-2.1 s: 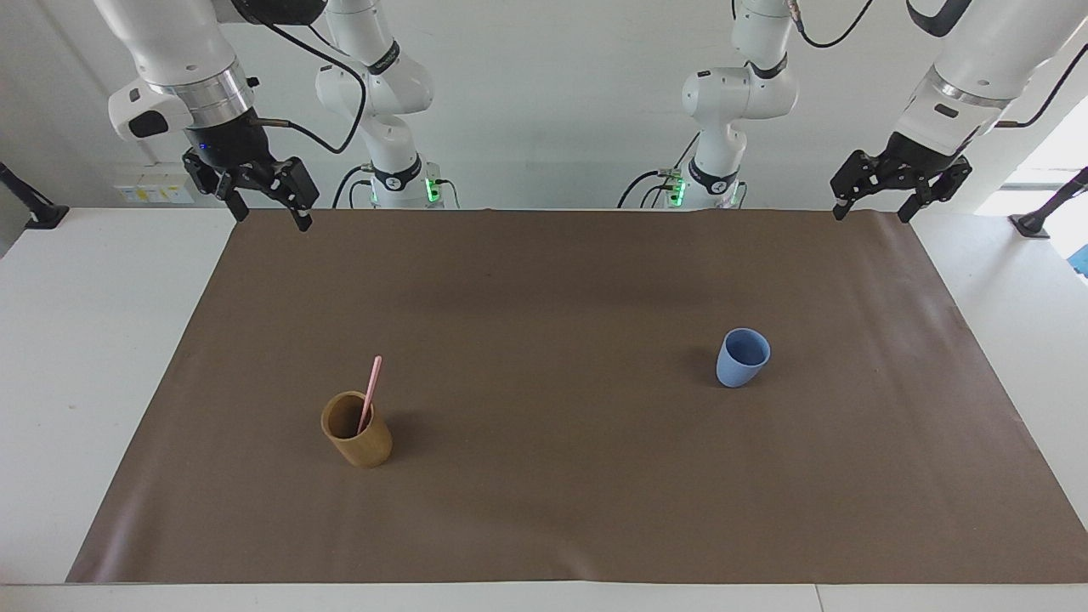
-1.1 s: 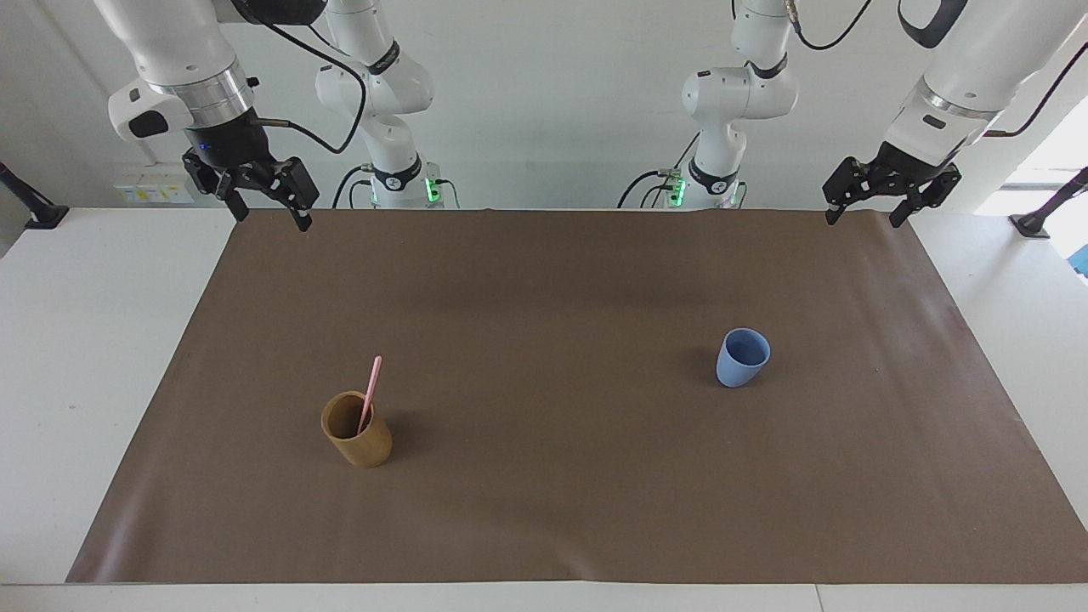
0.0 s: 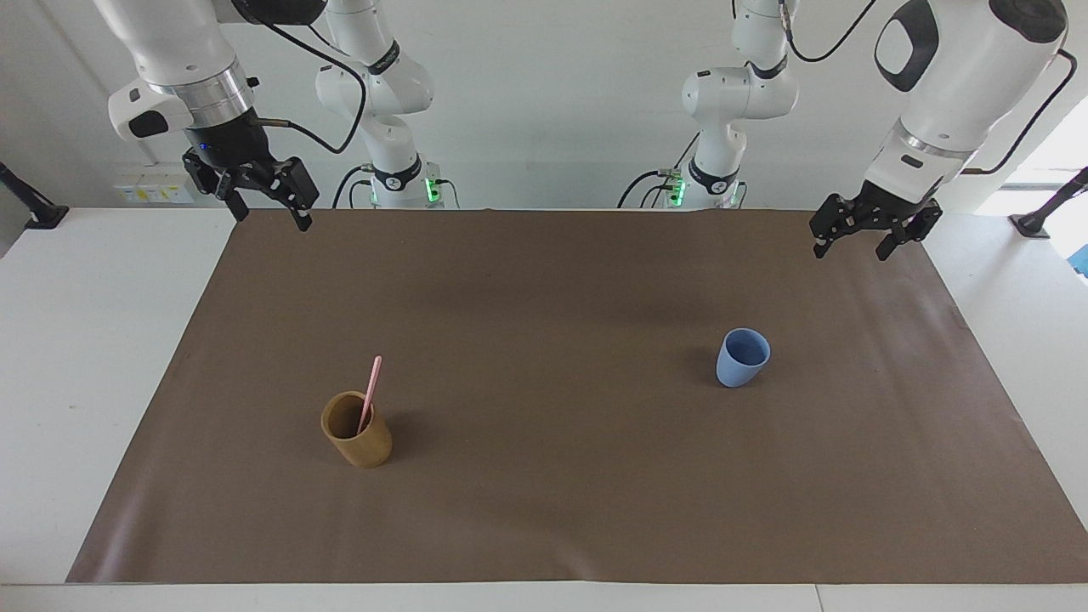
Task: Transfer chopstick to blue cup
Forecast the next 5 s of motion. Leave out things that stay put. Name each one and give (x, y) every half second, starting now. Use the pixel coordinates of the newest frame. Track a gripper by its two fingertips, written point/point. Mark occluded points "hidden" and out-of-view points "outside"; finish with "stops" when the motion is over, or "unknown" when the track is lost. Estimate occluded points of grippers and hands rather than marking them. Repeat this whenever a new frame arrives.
blue cup: (741, 357) (741, 357) (741, 357) (741, 357) (741, 357) (741, 357) (738, 354) (733, 349) (621, 350) (559, 361) (533, 361)
robot's left gripper: (822, 256)/(880, 257) (789, 324)/(840, 320) (751, 359)/(798, 354) (750, 357)/(796, 352) (746, 365)/(790, 360) (751, 358)/(777, 356) (772, 354)/(774, 353) (772, 342)/(774, 342) (646, 339)/(648, 339) (577, 355)/(579, 355) (552, 353)/(554, 353)

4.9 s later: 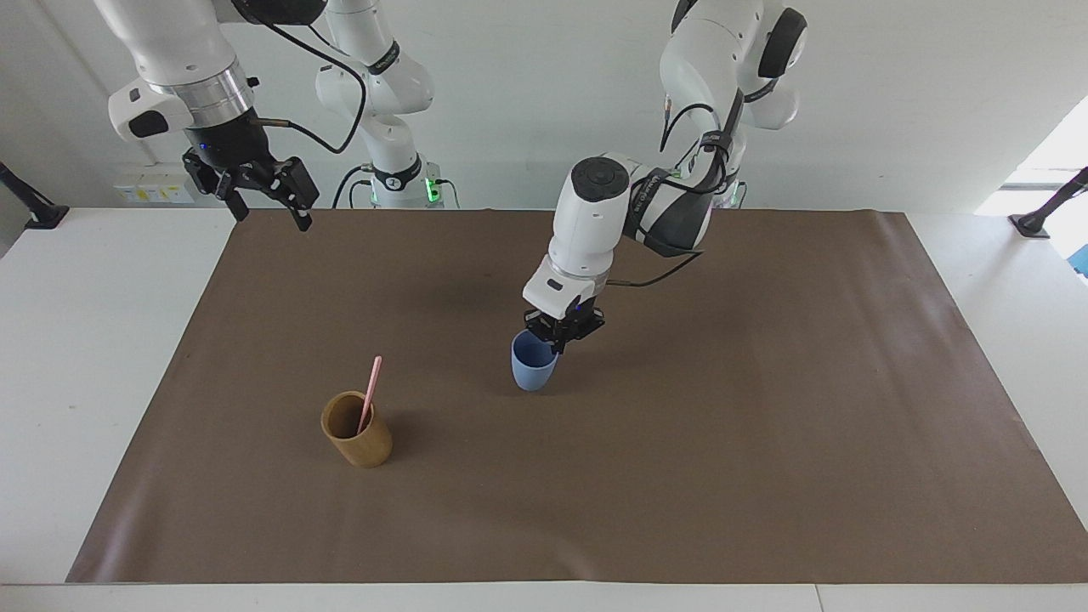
robot's left gripper: (556, 353)/(558, 353) (547, 356)/(549, 356) (539, 359)/(541, 359) (537, 360)/(541, 359) (532, 360)/(548, 359) (540, 344)/(591, 339) (657, 303)/(712, 300) (736, 295)/(791, 296) (813, 278)/(871, 284) (837, 213)/(900, 219) (838, 202)/(902, 208)
robot's right gripper: (246, 216)/(304, 226) (245, 216)/(304, 226) (245, 216)/(304, 226) (245, 216)/(304, 226) (246, 216)/(304, 226) (245, 216)/(304, 226) (245, 216)/(304, 226) (245, 216)/(304, 226) (246, 216)/(305, 226) (261, 216)/(321, 223) (301, 295)/(362, 300)

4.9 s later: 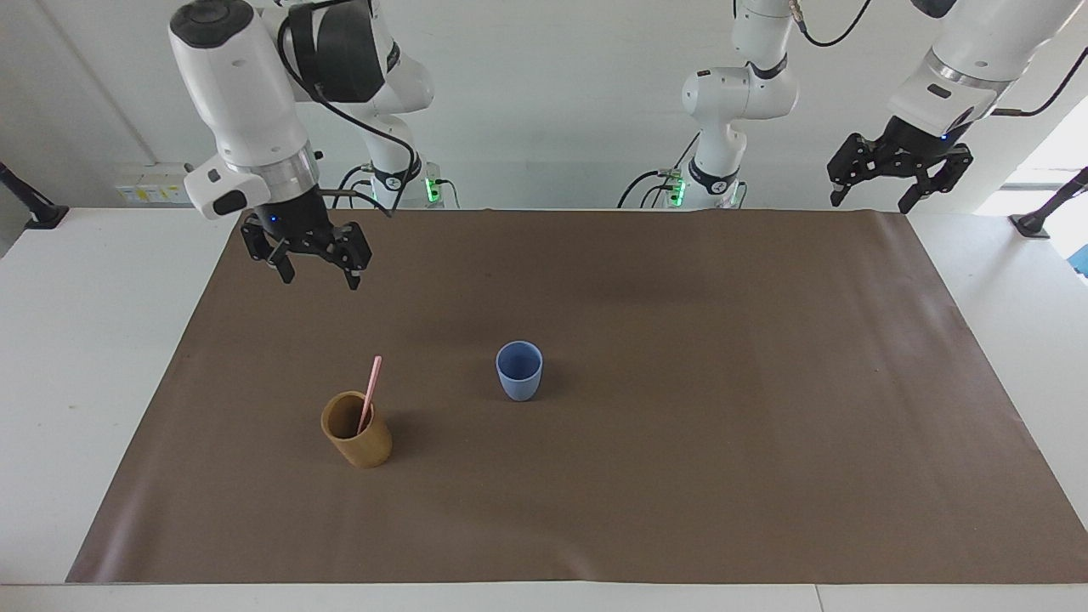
pink chopstick: (365, 408) (366, 408) (371, 411) (375, 379) (419, 320) (494, 307) (513, 329) (513, 339) stops
robot's right gripper: (294, 281)/(355, 287) (339, 359)/(385, 361) (370, 363)/(378, 363) (359, 337)/(366, 337) (406, 252)/(412, 251) (498, 249)/(504, 249) (503, 281)/(509, 282) (494, 296)/(518, 298) (395, 281)/(450, 287) (275, 216)/(334, 224) (246, 187)/(307, 197)

